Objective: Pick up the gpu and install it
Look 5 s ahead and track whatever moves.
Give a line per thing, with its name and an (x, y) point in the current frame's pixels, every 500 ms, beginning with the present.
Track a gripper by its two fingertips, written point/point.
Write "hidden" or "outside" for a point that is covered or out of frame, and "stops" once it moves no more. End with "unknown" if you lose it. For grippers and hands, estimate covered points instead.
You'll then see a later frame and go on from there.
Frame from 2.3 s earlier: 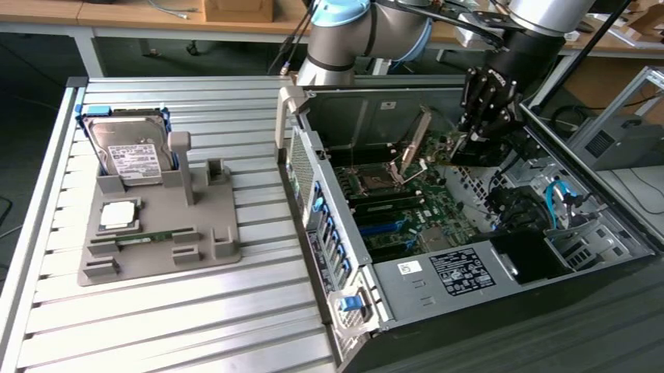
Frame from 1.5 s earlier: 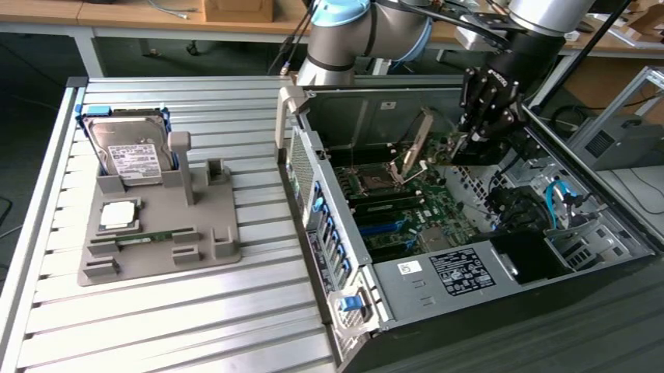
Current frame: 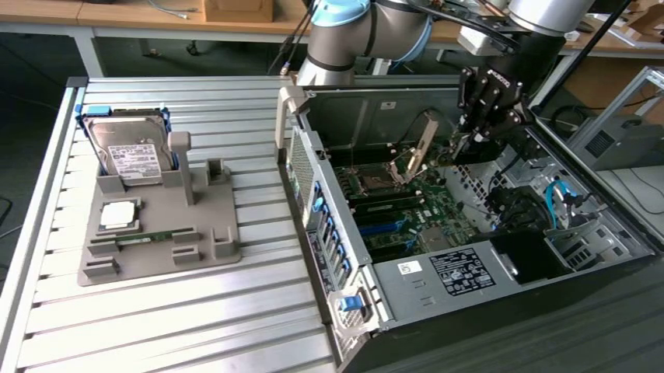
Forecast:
graphics card: (458, 147) (458, 147) (455, 145) (453, 144) (451, 143) (449, 143) (447, 142) (445, 142) (442, 142) stops
gripper: (461, 141)/(468, 149) (461, 141)/(468, 149) (461, 140)/(467, 148) (457, 134)/(463, 142) (457, 134)/(462, 142) (456, 134)/(462, 142) (453, 135)/(459, 143) (450, 135)/(456, 143) (449, 135)/(455, 143) (446, 135)/(452, 143) (443, 136)/(449, 144)

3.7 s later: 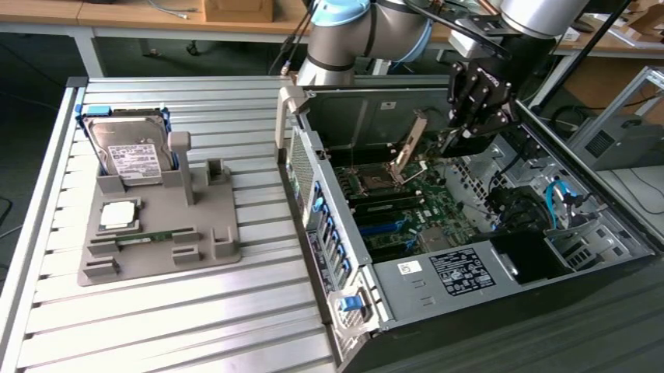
graphics card: (444, 142) (441, 143) (439, 143) (436, 144) (434, 145) (433, 146) (431, 148) (430, 149) (427, 151) (425, 153) (422, 155)
gripper: (450, 135)/(456, 143) (448, 135)/(454, 143) (445, 135)/(451, 144) (442, 136)/(448, 144) (439, 136)/(445, 144) (436, 138)/(442, 146) (435, 140)/(441, 148) (434, 143)/(439, 151) (431, 145)/(437, 153) stops

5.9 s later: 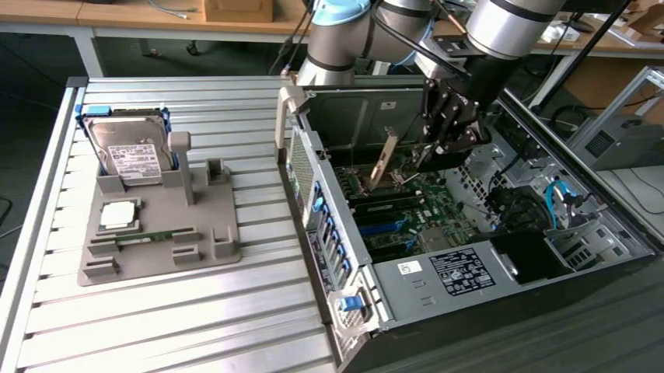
graphics card: (418, 157) (414, 159) (411, 162) (410, 165) (409, 168) (408, 171) (406, 175) (402, 178) (397, 181) (395, 185) (392, 188)
gripper: (424, 150)/(430, 158) (421, 152)/(426, 160) (417, 154)/(422, 163) (416, 158)/(421, 167) (416, 162)/(421, 171) (415, 165)/(420, 174) (415, 168)/(420, 177) (407, 172)/(412, 181) (404, 176)/(408, 184) (401, 179)/(406, 188) (397, 182)/(402, 191)

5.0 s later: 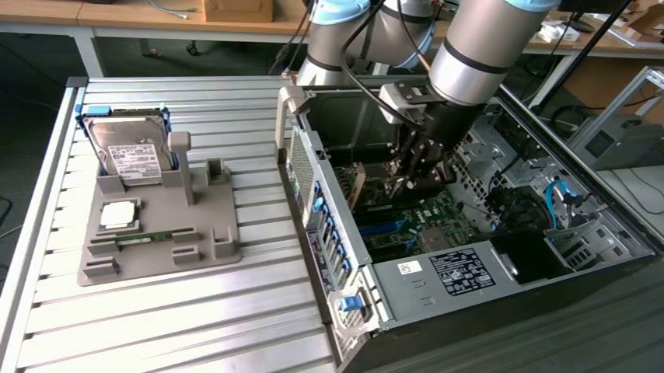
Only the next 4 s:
graphics card: (392, 188) (389, 191) (388, 194) (386, 196) (385, 199) (383, 201) (382, 204) (380, 206) (378, 207)
gripper: (397, 182)/(402, 191) (394, 186)/(399, 195) (392, 188)/(396, 197) (391, 191)/(395, 200) (389, 194)/(393, 203) (387, 196)/(391, 205) (386, 198)/(390, 208) stops

